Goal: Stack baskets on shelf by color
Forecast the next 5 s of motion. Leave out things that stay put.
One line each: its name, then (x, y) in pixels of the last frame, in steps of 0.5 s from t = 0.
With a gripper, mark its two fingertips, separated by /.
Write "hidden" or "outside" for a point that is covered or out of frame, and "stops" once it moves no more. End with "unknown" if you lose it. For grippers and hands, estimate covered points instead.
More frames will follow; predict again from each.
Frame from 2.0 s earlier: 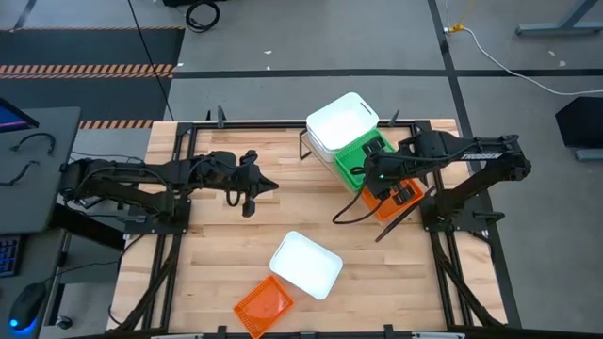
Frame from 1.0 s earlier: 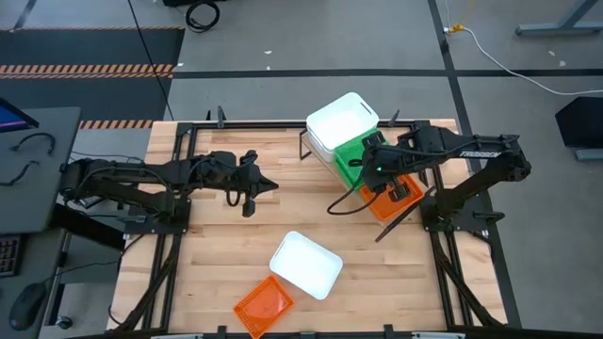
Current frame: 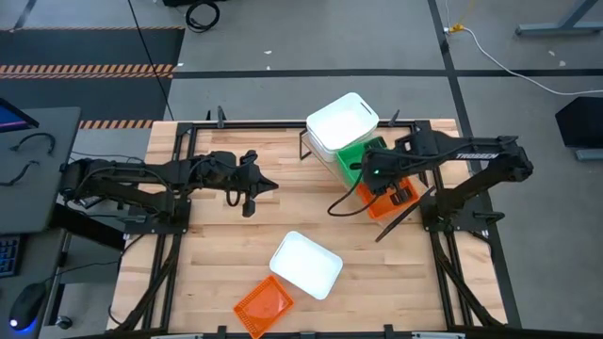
robot's left gripper: (279, 186)/(279, 187) (279, 186)/(279, 187) (279, 186)/(279, 187) (279, 186)/(279, 187) (279, 183)/(279, 185) (279, 183)/(279, 185) (279, 184)/(279, 185) (279, 184)/(279, 185) (279, 183)/(279, 184) (280, 195)/(280, 197) (261, 254)/(259, 258)
robot's right gripper: (375, 178)/(373, 174) (377, 179)/(374, 174) (378, 184)/(374, 176) (376, 178)/(370, 161) (375, 185)/(369, 170) (385, 201)/(380, 185) (392, 207)/(386, 192) (396, 214)/(390, 199) (391, 205)/(386, 189) (374, 209)/(373, 191) (336, 229)/(334, 210)

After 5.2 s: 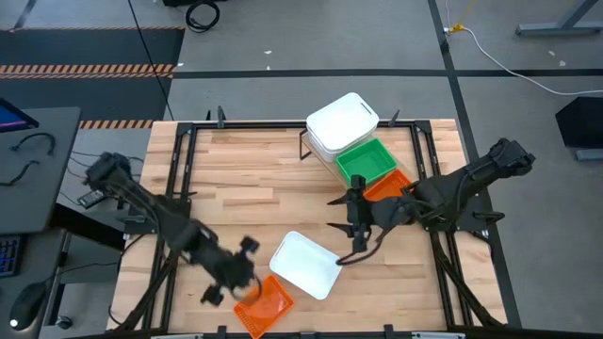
orange plastic basket: (263, 306) (263, 306) (264, 305) (269, 300) (279, 288) (296, 257) (304, 254) (309, 262) (314, 262) (318, 258) (334, 229)
robot's left gripper: (254, 278)/(250, 283) (253, 307)/(238, 324) (254, 307)/(241, 323) (253, 315)/(253, 316) (258, 304)/(258, 305) (274, 275)/(274, 275) (290, 275)/(290, 275) (289, 280)/(289, 280) (294, 278)/(294, 279) (294, 274)/(293, 275) (298, 253)/(291, 262)
robot's right gripper: (327, 223)/(327, 205) (330, 232)/(330, 214) (332, 242)/(330, 223) (335, 249)/(332, 230) (339, 268)/(333, 249) (318, 283)/(312, 265) (326, 278)/(320, 263) (327, 283)/(321, 268) (324, 288)/(317, 274) (325, 276)/(324, 275) (333, 257)/(332, 256)

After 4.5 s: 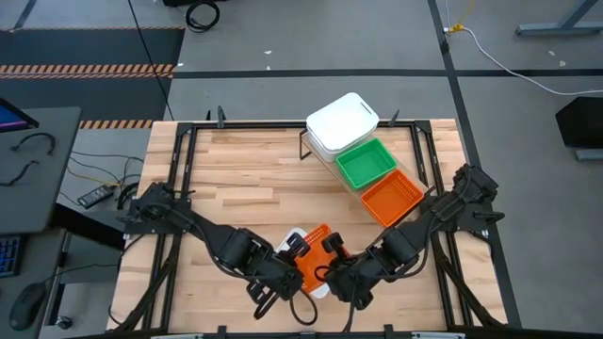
orange plastic basket: (318, 258) (334, 229) (364, 204) (392, 192) (398, 193) (395, 195) (394, 197) (391, 197) (387, 198) stops
robot's left gripper: (294, 274)/(293, 275) (298, 253)/(291, 262) (289, 207)/(285, 222) (289, 210)/(287, 222) (297, 214)/(295, 224) (297, 219)/(297, 230) (297, 229)/(297, 240) (293, 238)/(293, 249) (291, 238)/(291, 249) (291, 239)/(291, 250) (316, 245)/(315, 255)
robot's right gripper: (325, 276)/(324, 275) (333, 257)/(332, 256) (374, 216)/(374, 215) (399, 215)/(399, 214) (405, 213)/(405, 213) (405, 215)/(405, 215) (403, 217)/(401, 214) (402, 218)/(399, 212) (399, 218)/(395, 210) (401, 216)/(398, 207) (388, 224)/(386, 214)

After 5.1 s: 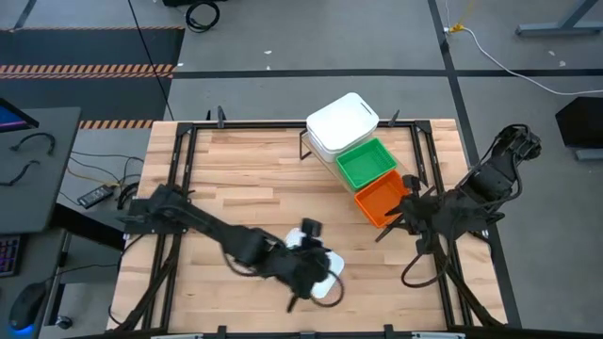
robot's left gripper: (328, 247)/(327, 256) (352, 216)/(351, 225) (352, 216)/(349, 224) (357, 206)/(355, 213) (359, 206)/(357, 213) (364, 204)/(362, 211) (347, 207)/(345, 214) (294, 230)/(294, 237) (306, 244)/(306, 252) (328, 261)/(330, 269) (309, 272)/(305, 280)
robot's right gripper: (387, 225)/(385, 216) (404, 228)/(404, 219) (399, 218)/(402, 211) (385, 208)/(388, 200) (383, 203)/(387, 195) (383, 202)/(387, 194) (383, 202)/(387, 194) (382, 199)/(386, 192) (379, 190)/(383, 182) (380, 194)/(384, 186) (379, 196)/(384, 188)

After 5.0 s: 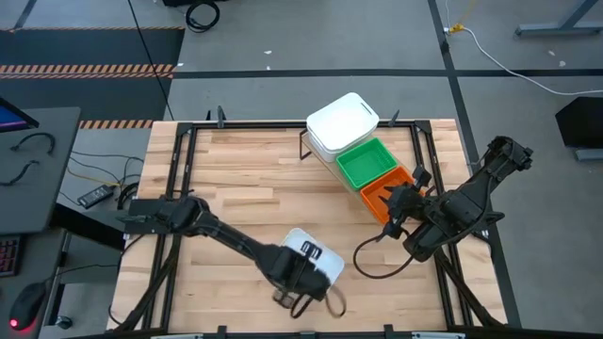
white plastic basket: (307, 263) (307, 263) (307, 263) (307, 263) (307, 252) (303, 237) (304, 231) (308, 208) (326, 148) (338, 105) (343, 102)
robot's left gripper: (309, 272)/(305, 280) (285, 235)/(279, 238) (282, 233)/(273, 234) (289, 237)/(281, 237) (285, 238)/(278, 238) (273, 250)/(272, 251) (286, 252)/(285, 252) (281, 244)/(281, 244) (297, 179)/(297, 179) (310, 130)/(310, 130) (311, 113)/(311, 113)
robot's right gripper: (379, 196)/(384, 188) (378, 203)/(382, 195) (378, 214)/(381, 205) (377, 215)/(380, 207) (377, 215)/(380, 207) (376, 215)/(380, 207) (376, 215)/(380, 207) (377, 216)/(380, 208) (371, 217)/(374, 208) stops

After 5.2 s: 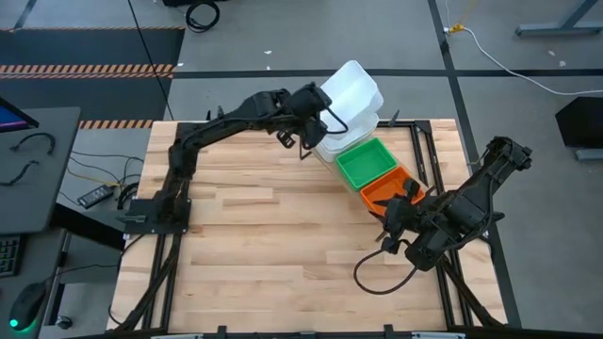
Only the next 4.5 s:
robot's left gripper: (315, 120)/(315, 120) (318, 121)/(317, 122) (319, 118)/(313, 123) (319, 112)/(312, 120) (315, 113)/(311, 117) (312, 117)/(312, 118) (315, 113)/(313, 115) (331, 123)/(331, 124) (336, 132)/(336, 132) (299, 145)/(300, 146)
robot's right gripper: (370, 211)/(373, 203) (369, 209)/(372, 201) (370, 210)/(373, 201) (370, 210)/(373, 201) (370, 210)/(373, 201) (370, 210)/(373, 201) (370, 211)/(373, 202) (369, 197)/(373, 189) (372, 185)/(376, 177) (373, 148)/(379, 142)

